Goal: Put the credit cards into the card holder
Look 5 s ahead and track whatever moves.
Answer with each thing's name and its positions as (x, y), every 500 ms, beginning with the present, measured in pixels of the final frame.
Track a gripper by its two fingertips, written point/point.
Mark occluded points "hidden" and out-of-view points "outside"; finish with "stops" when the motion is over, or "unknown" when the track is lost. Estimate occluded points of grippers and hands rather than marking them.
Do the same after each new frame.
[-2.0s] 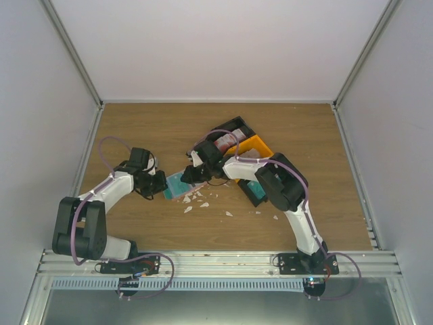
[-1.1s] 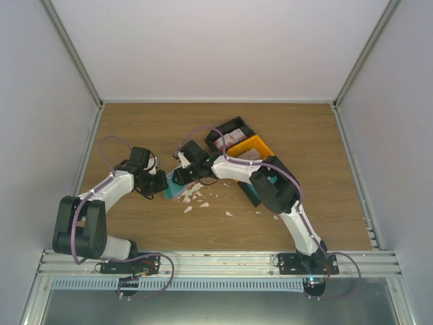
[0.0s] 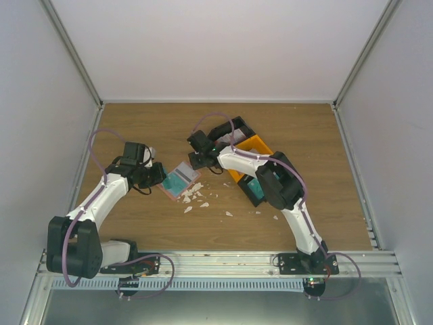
robot's left gripper: (164, 176)/(165, 176) (165, 176)/(165, 176) (168, 177)/(168, 177) (178, 177)/(179, 177) (181, 176)/(182, 176) (184, 170)/(184, 170) (185, 176)/(186, 176) stops
robot's right gripper: (193, 160)/(203, 157) (197, 162)/(208, 158) (197, 161)/(199, 160) (208, 168)/(209, 168) (212, 173)/(221, 172) (196, 171)/(206, 168) (197, 177)/(206, 175) stops

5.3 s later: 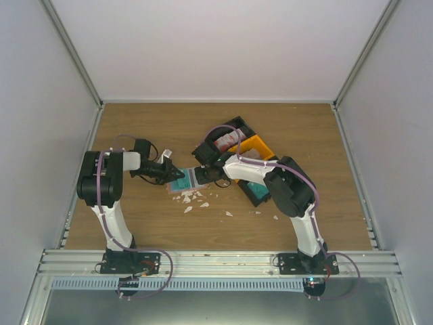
robot's left gripper: (184, 176)/(184, 176) (184, 175)/(185, 175) (185, 175)/(185, 175) (186, 176)/(186, 176) (188, 177)/(189, 176) (184, 177)/(190, 171) (180, 180)/(188, 175) (182, 181)/(189, 177) (177, 182)/(187, 177) (178, 185)/(187, 182) (182, 183)/(191, 180)

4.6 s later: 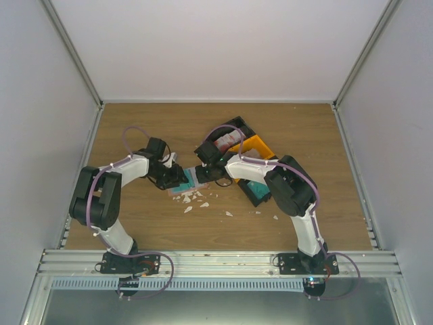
robot's left gripper: (179, 185)/(188, 182) (182, 183)/(191, 179) (177, 177)/(187, 174) (182, 165)/(193, 163) (185, 167)/(195, 164) (187, 169)/(196, 167) (179, 171)/(190, 167) (178, 184)/(187, 179) (178, 183)/(187, 179) (181, 182)/(189, 179) (186, 180)/(193, 177)

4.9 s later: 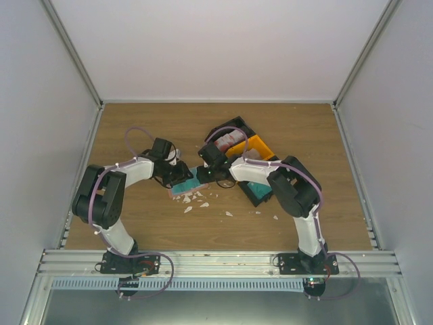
teal credit card: (189, 179) (195, 178) (196, 178) (196, 179) hidden hidden hidden hidden hidden (202, 177) (204, 177)
robot's left gripper: (185, 180)/(193, 176) (190, 180)/(197, 176) (178, 170)/(189, 166) (169, 185)/(178, 181) (173, 185)/(180, 181) (173, 187)/(181, 182) (175, 186)/(180, 183) (178, 185)/(182, 182) (180, 182)/(184, 179) (181, 180)/(186, 177) (192, 177)/(198, 173)
robot's right gripper: (198, 177)/(206, 175) (200, 177)/(208, 176) (195, 172)/(204, 170) (185, 183)/(190, 181) (190, 182)/(191, 181) (190, 182)/(191, 181) (190, 182)/(191, 181) (190, 182)/(191, 181) (193, 180)/(196, 179) (196, 177)/(200, 176) (209, 166)/(215, 165)

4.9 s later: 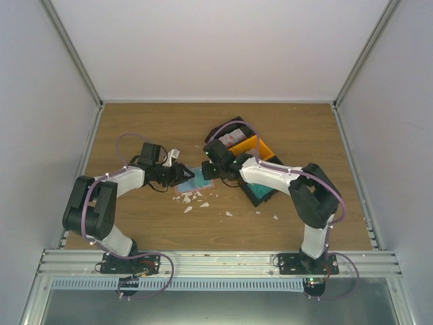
robot's left gripper: (188, 179)/(194, 175) (196, 173)/(204, 168) (182, 161)/(194, 158) (190, 159)/(200, 154) (206, 151)/(212, 147) (211, 156)/(216, 152) (212, 156)/(216, 153) (214, 156)/(217, 153) (213, 156)/(216, 154) (213, 157)/(216, 155) (211, 154)/(216, 151)
robot's right gripper: (204, 170)/(210, 169) (227, 156)/(236, 156) (240, 152)/(252, 151) (222, 133)/(231, 130) (219, 136)/(227, 132) (219, 142)/(226, 139) (218, 142)/(224, 139) (219, 142)/(224, 140) (217, 141)/(221, 139) (217, 147)/(221, 145) (221, 138)/(221, 138)

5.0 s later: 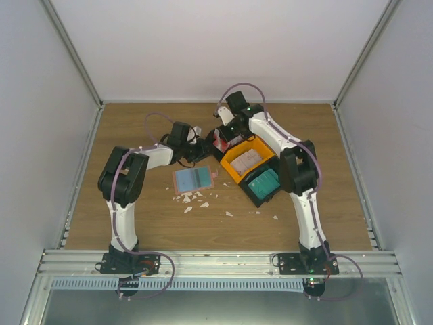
red and white credit card: (221, 141) (222, 134) (217, 140) (211, 148) (208, 152) (210, 158) (209, 165) (209, 168) (209, 169) (210, 164) (210, 158)
robot's left gripper: (211, 153)/(215, 151) (198, 141)/(207, 137) (198, 150)/(206, 148) (202, 151)/(204, 151) (205, 150)/(205, 150) (207, 157)/(207, 157) (206, 166)/(207, 166) (207, 167)/(207, 167) (207, 169)/(207, 169) (208, 165)/(208, 165) (207, 152)/(207, 152)
robot's right gripper: (221, 137)/(221, 137) (223, 124)/(223, 124) (214, 141)/(214, 141) (208, 147)/(208, 146) (208, 144)/(209, 143) (209, 147)/(210, 145) (212, 143)/(213, 138) (211, 150)/(212, 144) (209, 151)/(210, 147) (210, 159)/(210, 157) (211, 144)/(211, 144)

